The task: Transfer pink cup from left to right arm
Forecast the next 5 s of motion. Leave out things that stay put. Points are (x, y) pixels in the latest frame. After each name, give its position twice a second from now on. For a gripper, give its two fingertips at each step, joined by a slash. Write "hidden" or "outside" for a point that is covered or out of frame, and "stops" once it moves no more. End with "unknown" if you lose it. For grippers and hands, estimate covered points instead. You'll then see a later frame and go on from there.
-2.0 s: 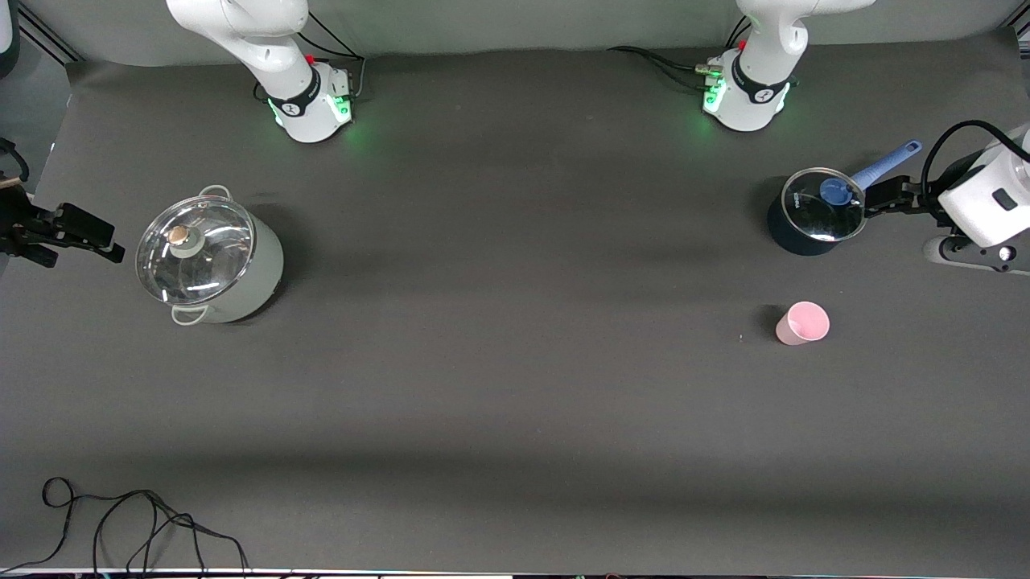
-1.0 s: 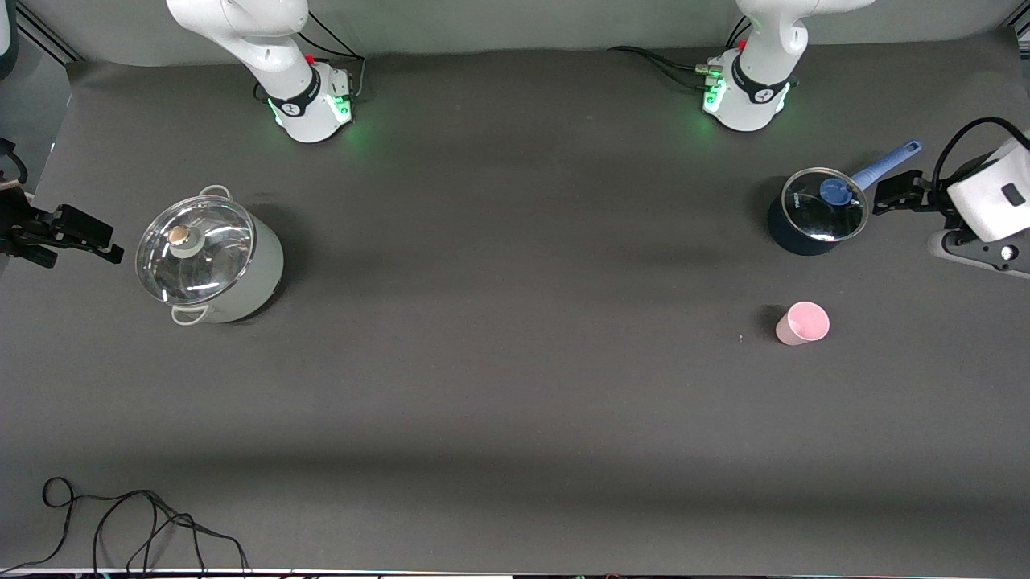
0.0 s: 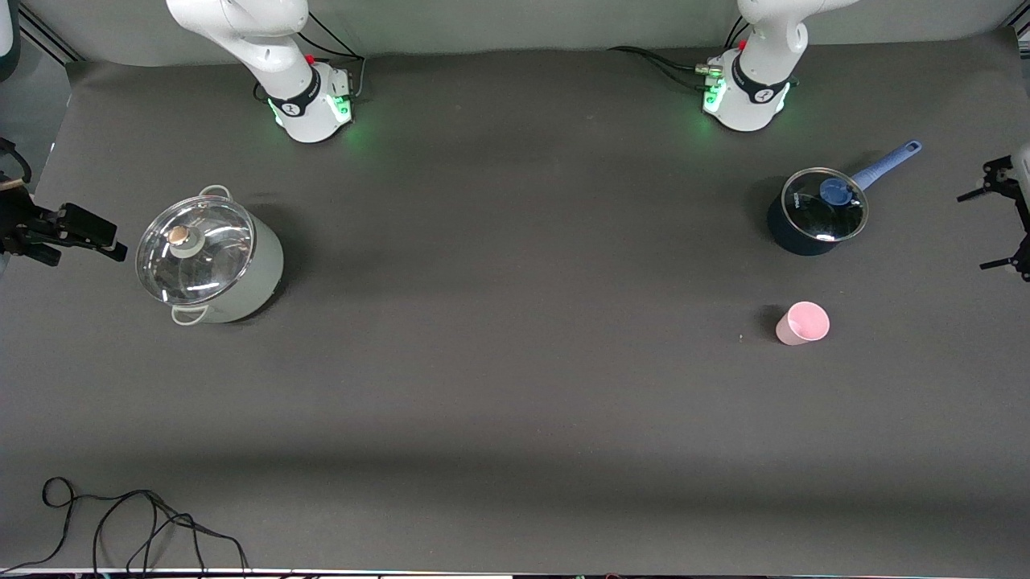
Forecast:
robot's left gripper: (962, 202)/(983, 264) (956, 214)/(962, 274) (950, 226)/(956, 284) (934, 261)/(938, 308) (894, 286)/(905, 327) (855, 293)/(867, 333) (824, 292)/(835, 331) (809, 302)/(820, 342) (798, 310)/(809, 350) (787, 316)/(797, 357) (778, 319)/(789, 359)

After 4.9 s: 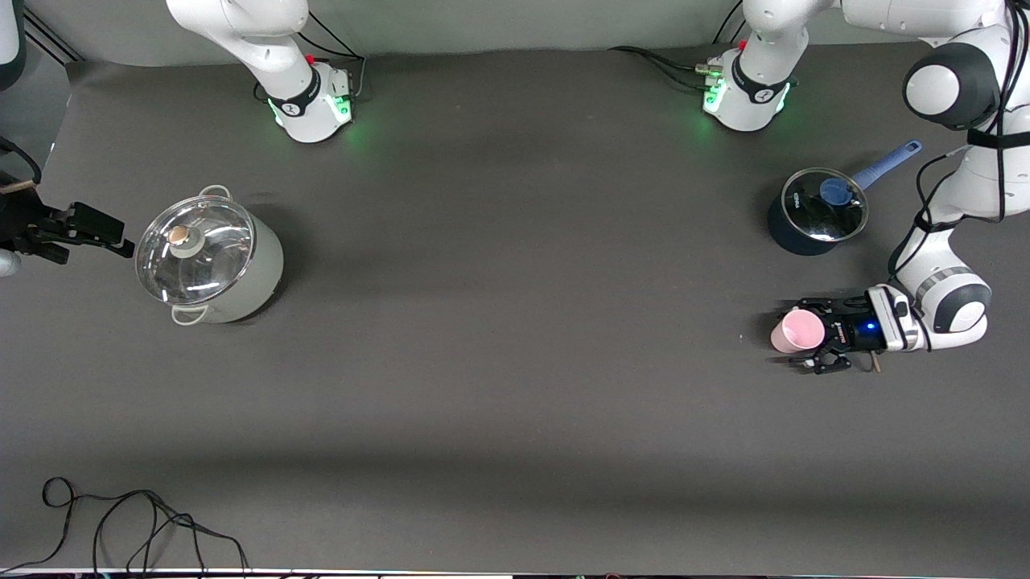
pink cup: (797, 331) (797, 334) (794, 336) (738, 353) (654, 384) (592, 396) (529, 379) (478, 344) (446, 320) (415, 296) (416, 296)
robot's left gripper: (780, 318)/(790, 359) (775, 320)/(785, 359) (771, 326)/(779, 355) (723, 338)/(728, 368) (629, 377)/(637, 409) (567, 393)/(579, 427) (505, 375)/(521, 412) (452, 340)/(471, 377) (400, 302)/(421, 339) stops
robot's right gripper: (69, 258)/(129, 252) (69, 258)/(129, 252) (70, 258)/(130, 252) (70, 258)/(130, 252) (71, 258)/(131, 253) (71, 255)/(129, 254) (83, 243)/(128, 267) (126, 244)/(170, 271) (169, 256)/(212, 287) (223, 233)/(259, 268) (332, 221)/(373, 256)

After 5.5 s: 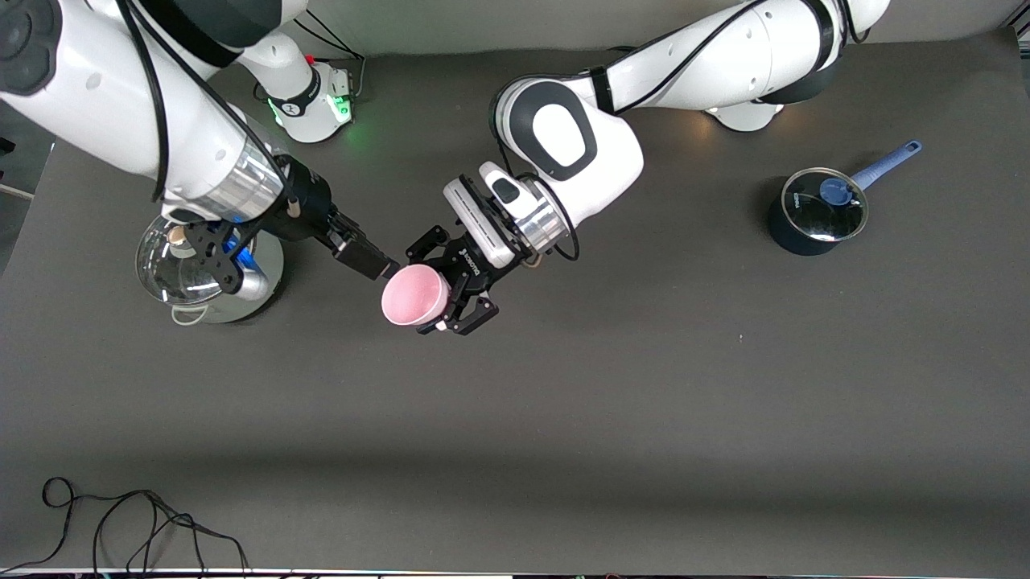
pink cup: (417, 296) (417, 296) (417, 296) (416, 295) (415, 295) (414, 294) (416, 295) (363, 311) (254, 342) (145, 373) (62, 344)
robot's left gripper: (393, 297)/(416, 334) (393, 296)/(415, 333) (392, 296)/(414, 333) (392, 296)/(414, 333) (392, 296)/(414, 333) (391, 295)/(413, 332) (391, 296)/(413, 333) (402, 299)/(435, 350) (470, 357)/(500, 412) (576, 369)/(597, 424) (680, 342)/(685, 390)
robot's right gripper: (354, 232)/(392, 269) (369, 252)/(404, 292) (370, 259)/(404, 300) (378, 260)/(413, 299) (393, 272)/(409, 290) (401, 280)/(403, 282) (401, 280)/(403, 281) (395, 289)/(397, 291) (330, 337)/(332, 339) (126, 368)/(128, 369) (21, 341)/(23, 341)

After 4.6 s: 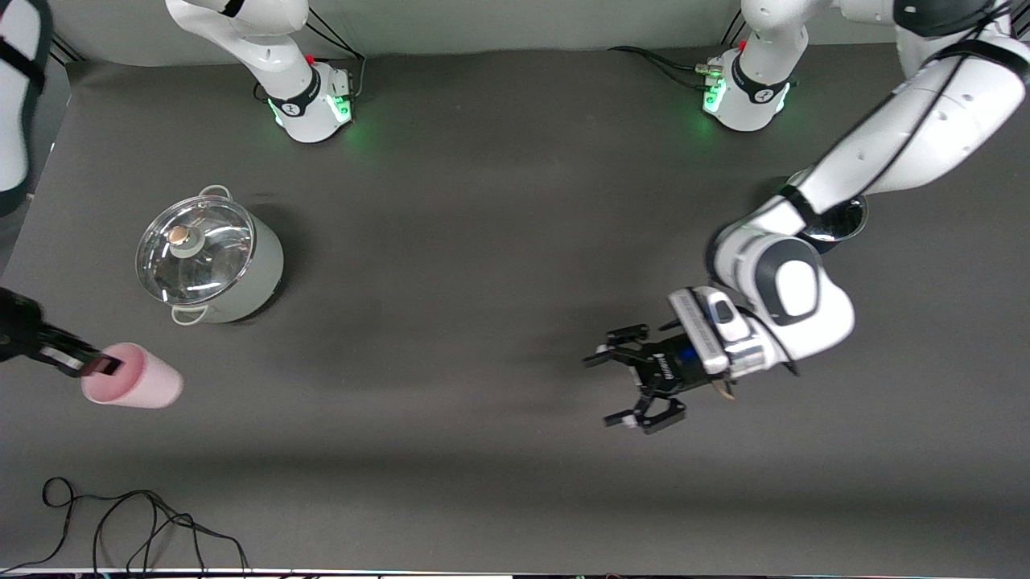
pink cup: (134, 376) (53, 340) (93, 359) (151, 384) (190, 397) stops
robot's left gripper: (586, 367)/(606, 422) (695, 336)/(698, 383) (805, 284)/(795, 332) (865, 238)/(849, 293) (928, 197)/(934, 261) (946, 176)/(991, 233) (925, 199)/(995, 232) (883, 206)/(950, 231) (886, 207)/(954, 231) (891, 208)/(960, 231) (872, 220)/(941, 241)
robot's right gripper: (111, 365)/(113, 366) (15, 338)/(18, 338) (66, 363)/(69, 363) (130, 388)/(132, 388) (172, 400)/(174, 400) (170, 403)/(188, 400) (139, 407)/(183, 399) (59, 364)/(112, 354) (30, 301)/(89, 302) (56, 263)/(112, 268) (57, 263)/(112, 269)

